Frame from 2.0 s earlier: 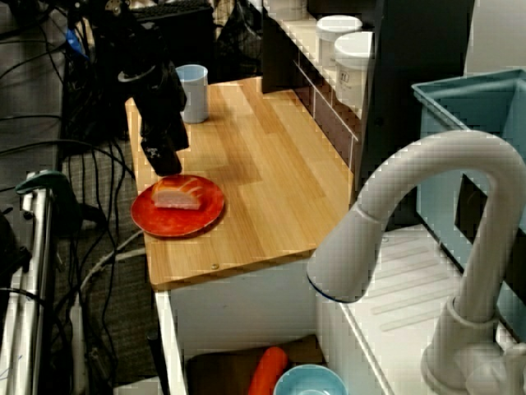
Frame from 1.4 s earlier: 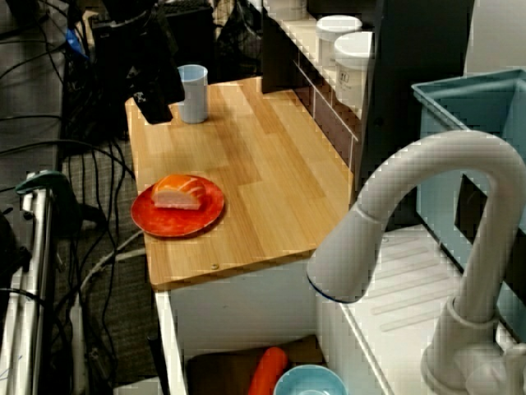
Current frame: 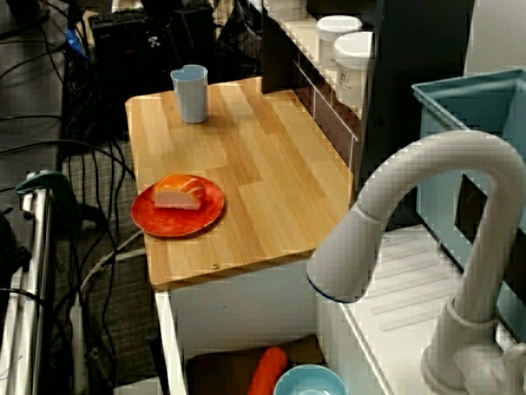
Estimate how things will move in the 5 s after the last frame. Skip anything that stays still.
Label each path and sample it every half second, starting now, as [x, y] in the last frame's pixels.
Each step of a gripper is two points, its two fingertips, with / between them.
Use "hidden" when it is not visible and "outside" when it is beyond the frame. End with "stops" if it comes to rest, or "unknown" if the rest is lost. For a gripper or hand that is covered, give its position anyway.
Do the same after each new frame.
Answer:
light blue plastic cup: [192, 94] [192, 94] [192, 94] [194, 96] [201, 103] [208, 115] [221, 130] [234, 145] [242, 154] stops
black robot gripper: [167, 69]/[188, 53] [169, 84]/[186, 67] [178, 99]/[190, 79] [186, 102]/[193, 87] [196, 105]/[200, 92] [202, 117]/[207, 103] [213, 135]/[218, 120] [225, 154]/[231, 137] [230, 164]/[239, 145] [223, 161]/[241, 140] [217, 158]/[243, 136]

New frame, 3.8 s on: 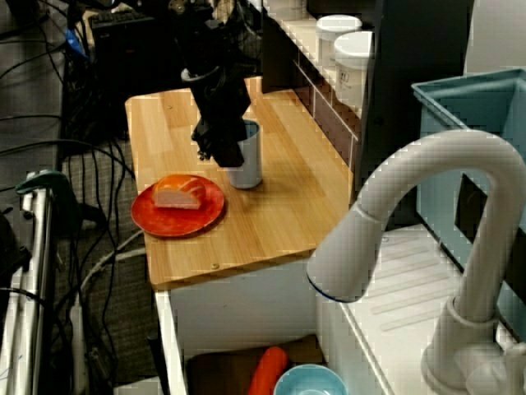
light blue plastic cup: [242, 154] [241, 154] [240, 154] [239, 155] [239, 155] [239, 155] [239, 155] [235, 151] [228, 142] [218, 127] [207, 117]
black robot gripper: [233, 165]/[238, 147] [226, 162]/[240, 142] [219, 159]/[242, 138] [213, 156]/[244, 133] [225, 185]/[261, 160] [244, 222]/[278, 197] [241, 216]/[276, 193] [241, 193]/[275, 172] [237, 171]/[269, 153] [221, 155]/[254, 142] [209, 146]/[242, 134]

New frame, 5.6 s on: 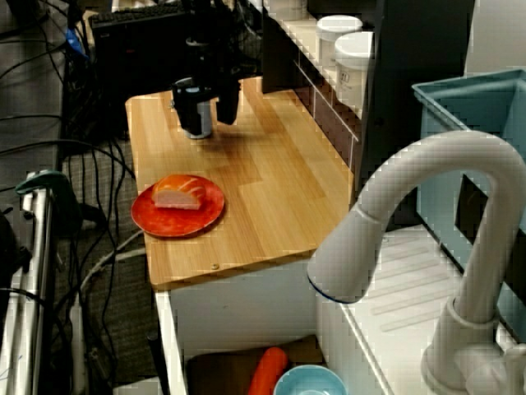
black robot gripper: [194, 134]/[227, 123] [194, 123]/[225, 113] [196, 112]/[226, 102] [198, 100]/[222, 87] [196, 91]/[213, 75] [185, 88]/[198, 70] [180, 72]/[190, 56] [175, 57]/[182, 43] [174, 57]/[181, 43] [175, 62]/[182, 48] [179, 79]/[186, 63]

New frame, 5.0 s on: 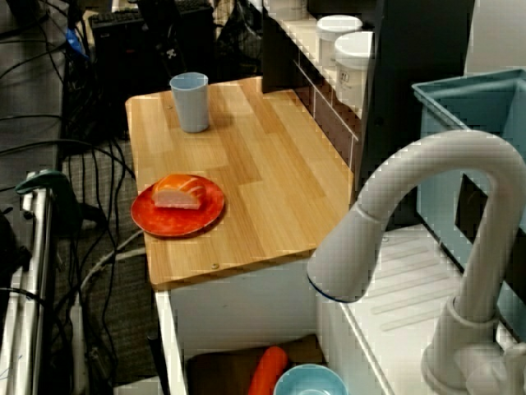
light blue plastic cup: [191, 103] [192, 104] [197, 109] [202, 113] [205, 116] [214, 117] [223, 119] [229, 120] stops
black robot gripper: [179, 79]/[186, 63] [179, 95]/[186, 80] [180, 107]/[187, 91] [182, 118]/[189, 101] [184, 125]/[191, 108] [190, 129]/[195, 111] [197, 133]/[203, 116] [203, 135]/[208, 117] [202, 120]/[207, 103] [212, 111]/[217, 95] [224, 110]/[228, 94]

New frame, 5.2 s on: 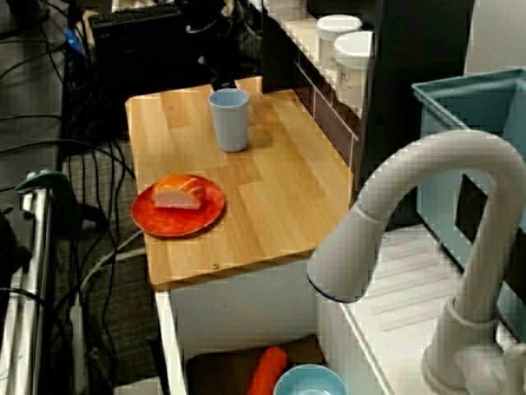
light blue plastic cup: [230, 120] [231, 129] [238, 147] [250, 154] [256, 157] stops
black robot gripper: [228, 109]/[233, 93] [225, 133]/[230, 116] [226, 157]/[233, 138] [230, 170]/[236, 150] [228, 168]/[235, 149] [212, 157]/[217, 137] [182, 149]/[189, 128] [156, 178]/[168, 153] [151, 197]/[166, 169] [166, 203]/[178, 174] [173, 204]/[183, 176]

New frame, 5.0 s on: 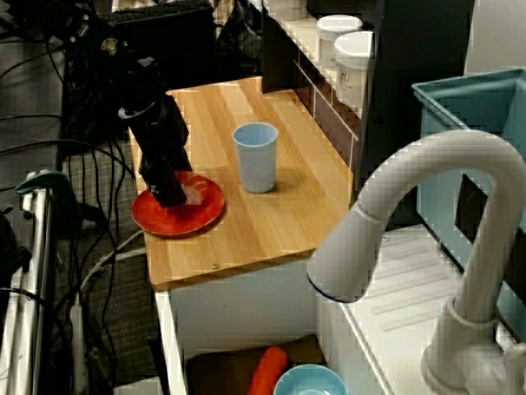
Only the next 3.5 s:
toy salmon sushi: [181, 188] [186, 156] [191, 123] [197, 99] [202, 109] [196, 123] [191, 127] [190, 128]
black robot gripper: [173, 204]/[183, 176] [180, 171]/[188, 145] [186, 137]/[193, 114] [194, 111]/[199, 90] [206, 116]/[210, 96] [209, 123]/[211, 104] [201, 130]/[203, 109] [192, 134]/[196, 114]

